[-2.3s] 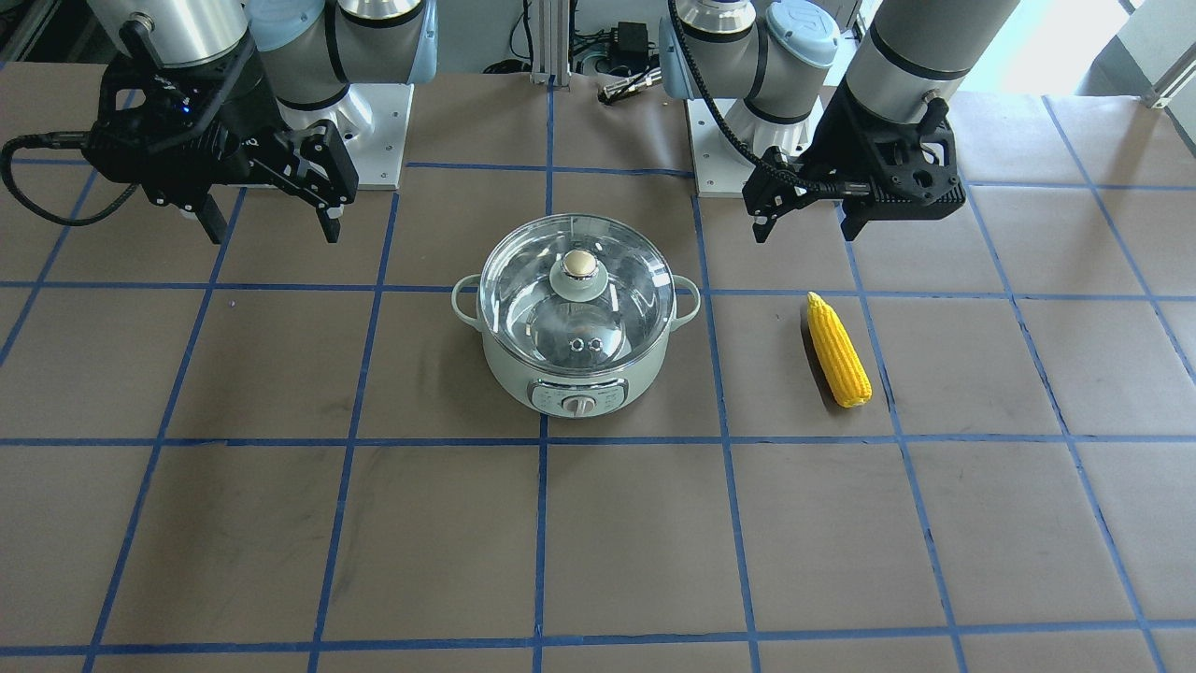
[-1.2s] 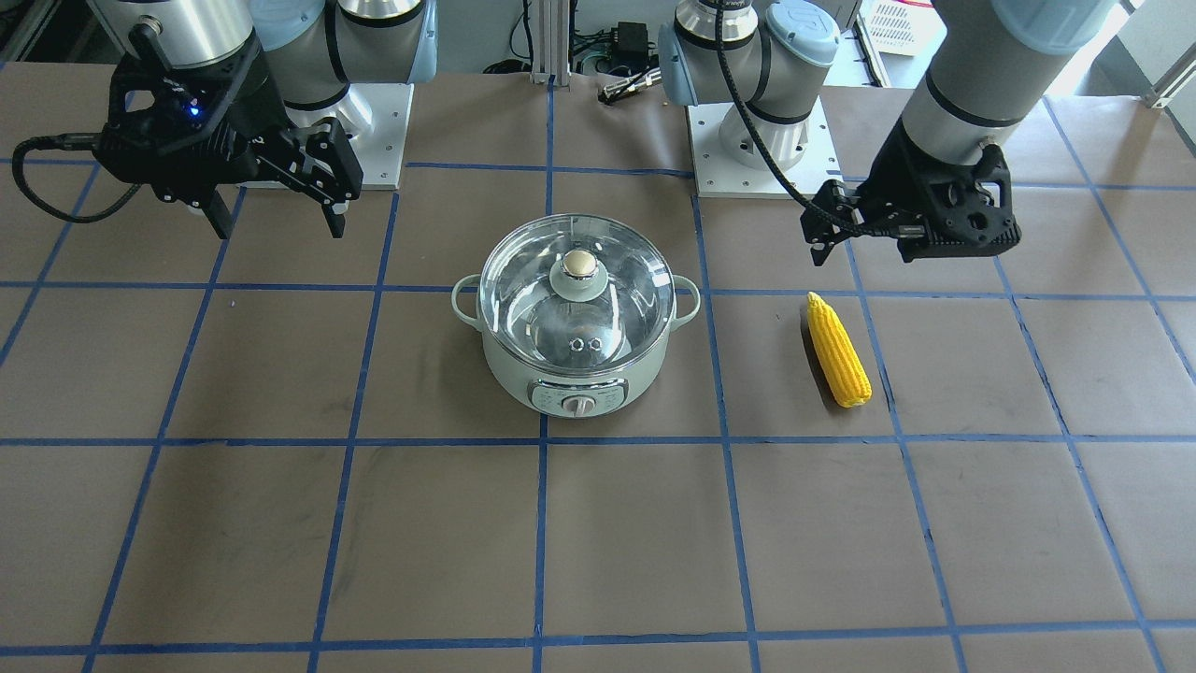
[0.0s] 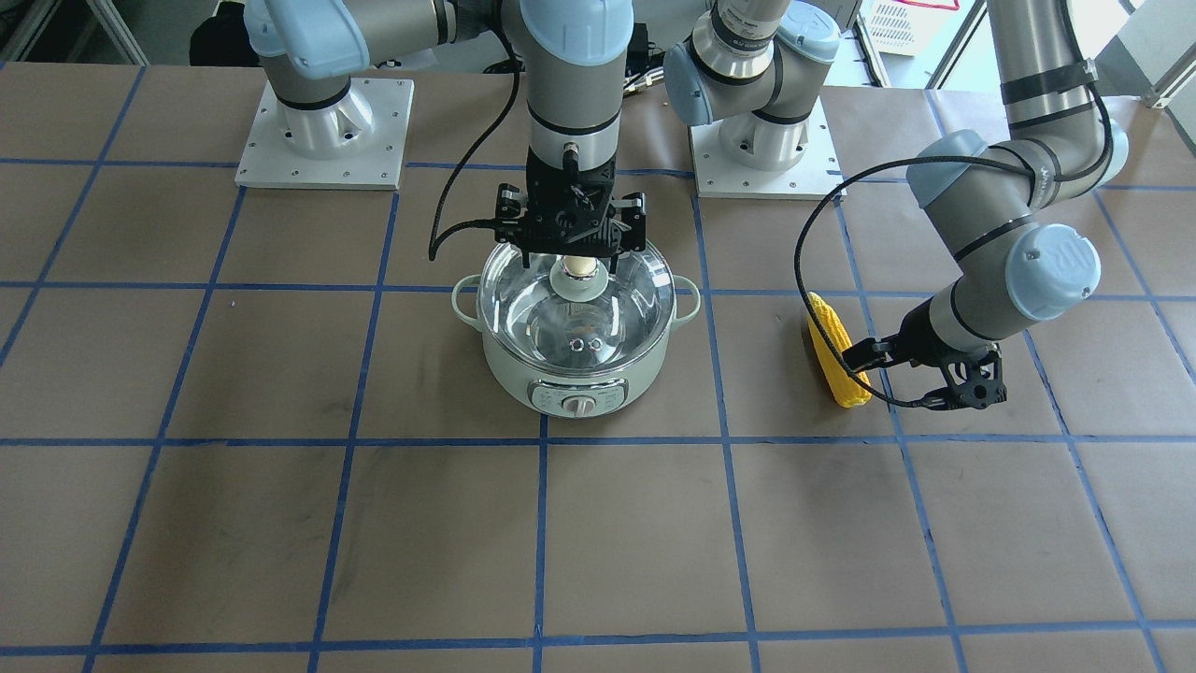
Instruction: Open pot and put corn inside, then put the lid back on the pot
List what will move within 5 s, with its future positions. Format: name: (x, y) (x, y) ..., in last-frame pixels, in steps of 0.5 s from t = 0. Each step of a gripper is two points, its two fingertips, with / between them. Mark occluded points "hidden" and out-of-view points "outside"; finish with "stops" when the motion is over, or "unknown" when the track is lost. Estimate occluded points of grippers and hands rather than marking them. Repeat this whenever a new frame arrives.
glass pot lid: (577, 290) (577, 290) (577, 290) (577, 290) (577, 290) (577, 290) (569, 288) (546, 283) (523, 279) (453, 266) (379, 252)
yellow corn cob: (837, 350) (834, 349) (832, 348) (829, 342) (829, 322) (828, 302) (822, 288) (805, 282) (788, 277) (728, 264) (666, 251)
robot's left gripper: (911, 359)/(853, 368) (889, 365)/(834, 375) (881, 366)/(827, 376) (866, 356)/(820, 365) (838, 344)/(814, 348) (834, 306)/(816, 309) (859, 307)/(839, 310) (825, 296)/(803, 298) (781, 289)/(759, 289) (717, 279)/(693, 279) (650, 259)/(626, 257)
robot's right gripper: (607, 276)/(528, 270) (609, 291)/(537, 282) (605, 293)/(538, 284) (600, 291)/(550, 284) (597, 290)/(558, 286) (598, 289)/(559, 285) (595, 272)/(555, 268) (586, 267)/(545, 263) (488, 261)/(442, 258) (374, 244)/(324, 243) (348, 227)/(296, 226)

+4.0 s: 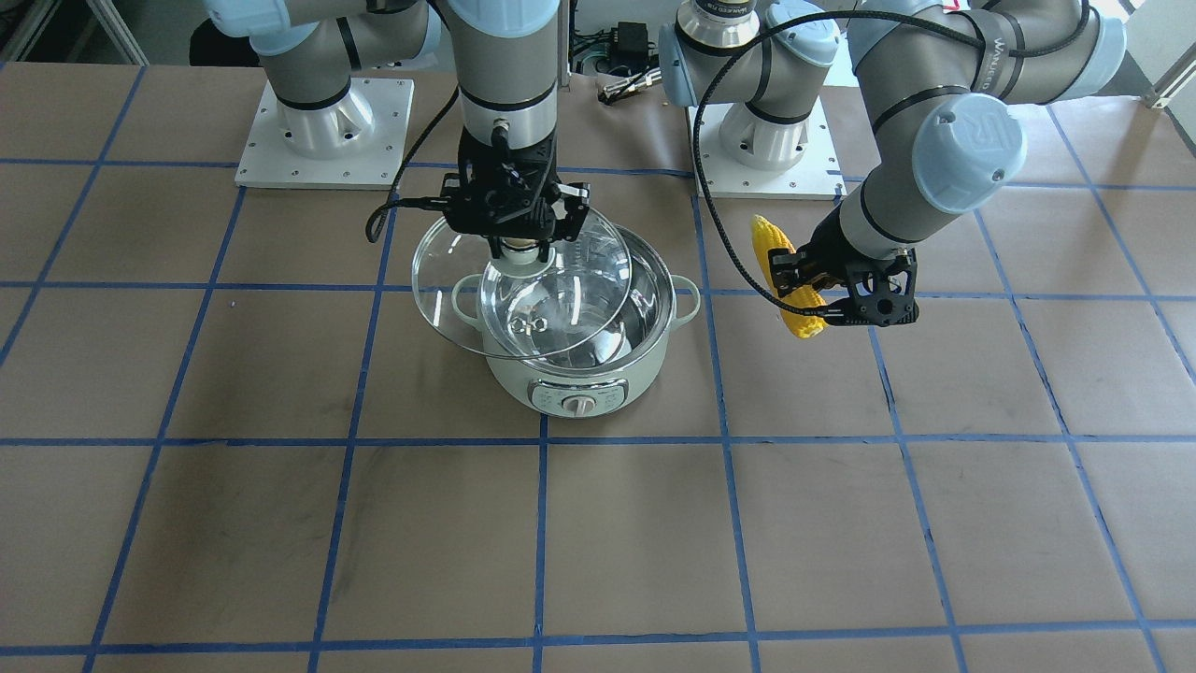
glass pot lid: (521, 279) (448, 265) (374, 251) (323, 241) (323, 241) (323, 241) (323, 241) (324, 241) (326, 240) (351, 243) (386, 248)
yellow corn cob: (787, 277) (724, 263) (662, 250) (611, 251) (588, 283) (580, 305) (579, 316) stops
robot's left gripper: (776, 288)/(753, 289) (714, 278)/(691, 277) (646, 258)/(622, 256) (621, 279)/(597, 275) (603, 297)/(580, 292) (604, 317)/(562, 311) (619, 320)/(546, 309) (642, 311)/(568, 298) (756, 266)/(670, 254) (900, 234)/(802, 224) (917, 227)/(818, 218)
robot's right gripper: (479, 260)/(432, 258) (371, 242)/(320, 242) (348, 227)/(296, 226) (346, 225)/(294, 223) (346, 225)/(294, 224) (346, 224)/(294, 223) (347, 224)/(295, 223) (348, 224)/(295, 223) (349, 223)/(297, 222) (350, 224)/(298, 222) (403, 232)/(353, 231)

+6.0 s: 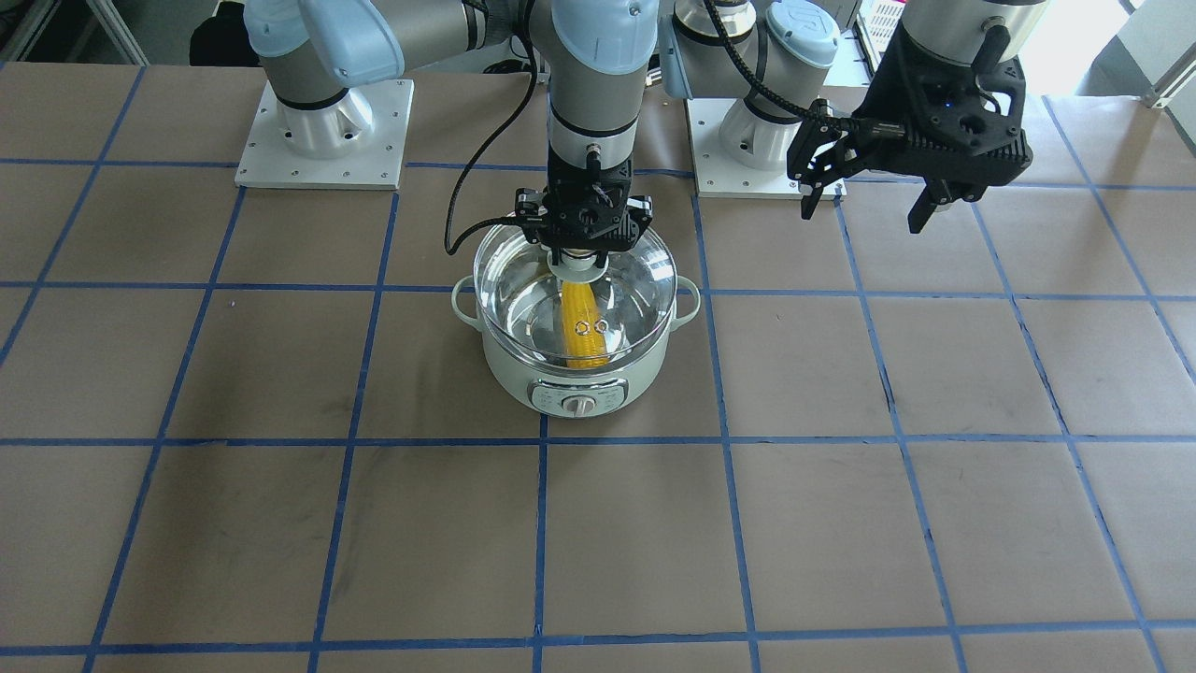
robot's left gripper: (907, 226)/(809, 216) (896, 230)/(799, 217) (894, 227)/(797, 216) (907, 235)/(809, 229) (916, 241)/(818, 239) (927, 243)/(827, 244) stops

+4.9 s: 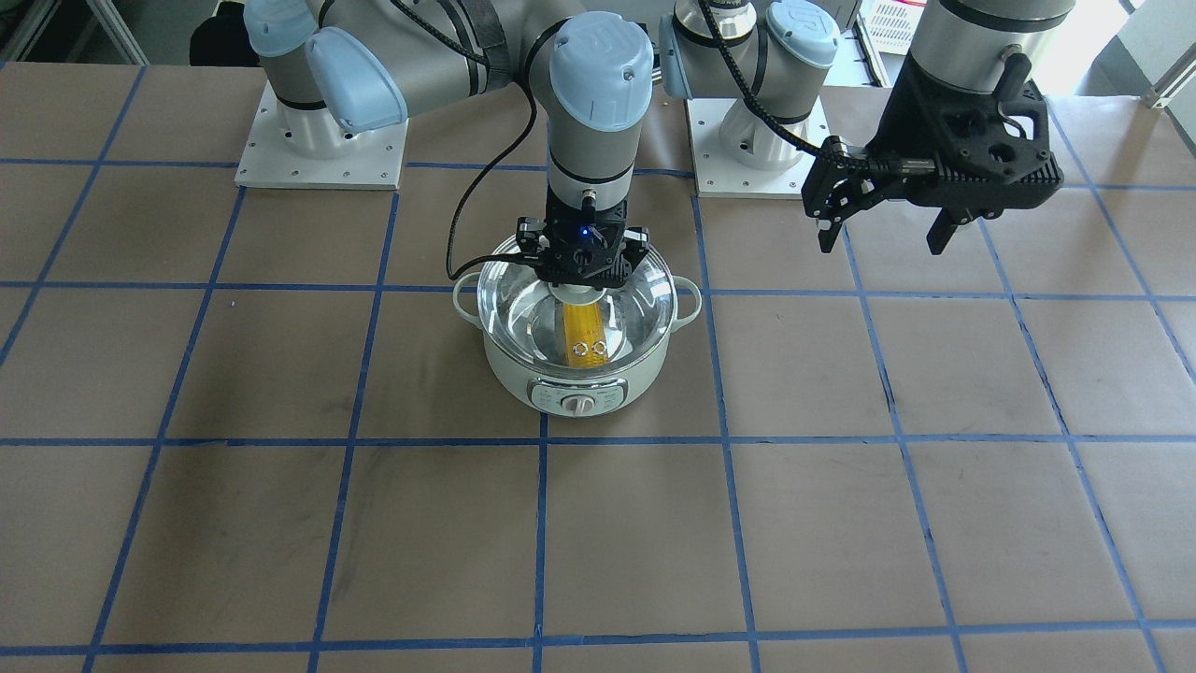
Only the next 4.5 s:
robot's right gripper: (596, 294)/(557, 290) (597, 294)/(558, 290) (597, 294)/(557, 290) (596, 292)/(556, 288) (598, 289)/(559, 285) (596, 285)/(557, 281) (598, 283)/(560, 279) (611, 282)/(547, 277) (602, 274)/(526, 268) (466, 247)/(376, 241)

